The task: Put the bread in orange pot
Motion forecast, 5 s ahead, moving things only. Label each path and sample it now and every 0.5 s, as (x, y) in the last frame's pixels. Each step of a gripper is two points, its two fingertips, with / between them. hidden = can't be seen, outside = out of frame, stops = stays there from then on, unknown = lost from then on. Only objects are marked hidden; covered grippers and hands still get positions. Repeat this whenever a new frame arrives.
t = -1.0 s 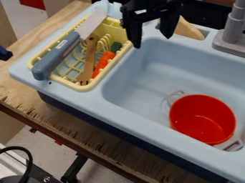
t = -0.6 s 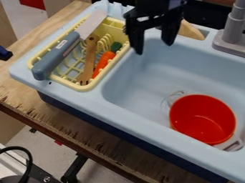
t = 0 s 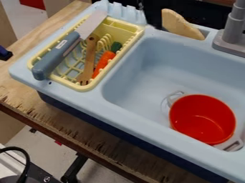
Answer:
tan toy bread: (182, 28) (181, 27) (181, 27) (179, 26) (176, 25) (172, 8) (169, 11) (174, 37) (207, 82) (222, 105) (220, 118)
black robot gripper: (156, 29)/(180, 10) (168, 22)/(191, 5) (172, 32)/(194, 13) (170, 31)/(187, 15) (168, 30)/(180, 17) (163, 11)/(174, 5) (158, 13)/(169, 7) (160, 40)/(173, 29) (188, 84)/(202, 72) (208, 111)/(221, 97) (206, 122)/(221, 106)

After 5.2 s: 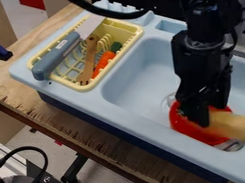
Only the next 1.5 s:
tan toy bread: (219, 123) (210, 122) stops
black robot gripper: (204, 127)/(221, 109) (185, 122)/(211, 99) (160, 96)/(193, 86) (134, 69)/(174, 73)

